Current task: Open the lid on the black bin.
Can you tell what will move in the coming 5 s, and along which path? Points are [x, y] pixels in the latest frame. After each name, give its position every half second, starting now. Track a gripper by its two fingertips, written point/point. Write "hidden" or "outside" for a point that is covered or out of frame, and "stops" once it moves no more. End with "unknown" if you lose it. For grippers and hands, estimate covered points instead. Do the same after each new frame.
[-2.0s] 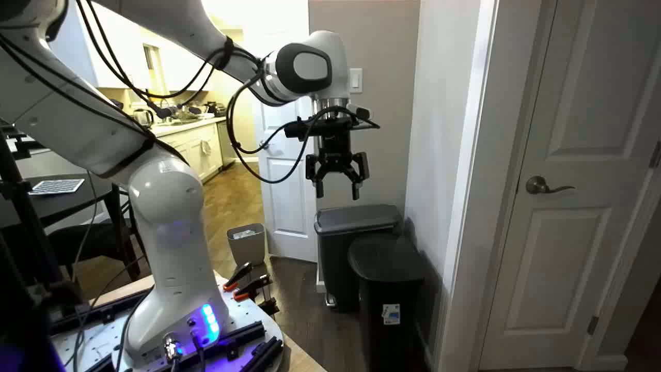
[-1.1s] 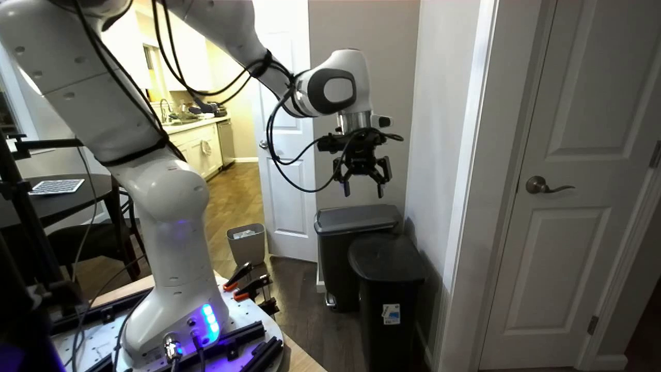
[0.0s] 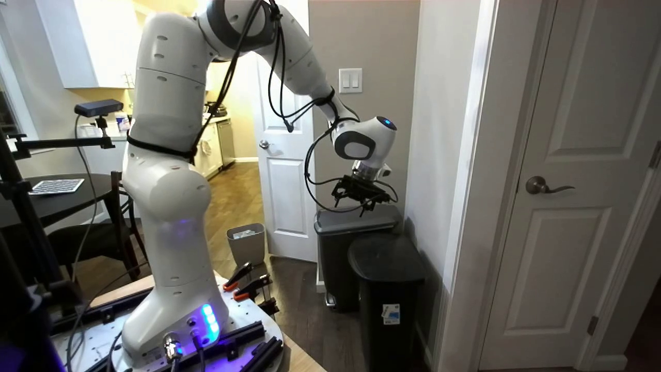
gripper: [359, 216]/[337, 207] [360, 216]/[338, 207] [362, 216]/[339, 210] [363, 231]/[342, 231] [376, 236]/[357, 243] [381, 236]/[363, 244] [380, 236]/[362, 244] [367, 242]/[350, 252] [356, 252]/[339, 262] [360, 253]/[345, 264] [369, 248]/[355, 262]

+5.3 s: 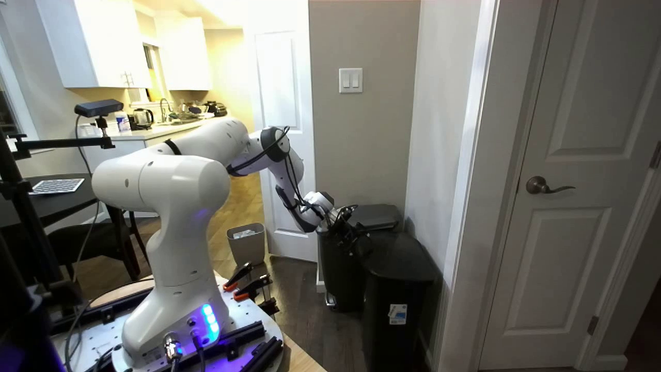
black bin lid: [398, 255] [398, 253] [399, 250] [400, 248] [398, 248] [397, 248] [396, 248] [405, 243] [413, 240] [414, 235] [414, 232]
gripper: [372, 242]/[359, 257] [376, 234]/[365, 250] [381, 225]/[369, 242] [383, 223]/[369, 238] [382, 225]/[368, 240] [382, 225]/[368, 240] [380, 225]/[366, 240] [391, 212]/[377, 226] [408, 202]/[392, 215] [418, 201]/[400, 211] [426, 191]/[407, 201]

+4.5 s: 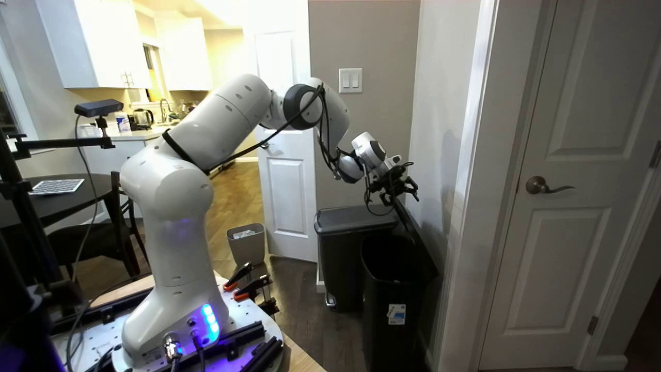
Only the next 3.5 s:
black bin lid: [414, 236] [414, 232] [414, 229] [417, 228] [421, 228] [425, 229] stops
gripper: [418, 201]/[400, 211] [425, 192]/[407, 201] [429, 195]/[408, 201] [432, 202]/[411, 205] [439, 200]/[417, 203] [445, 195]/[423, 199] [446, 194]/[423, 198] [443, 177]/[422, 183]

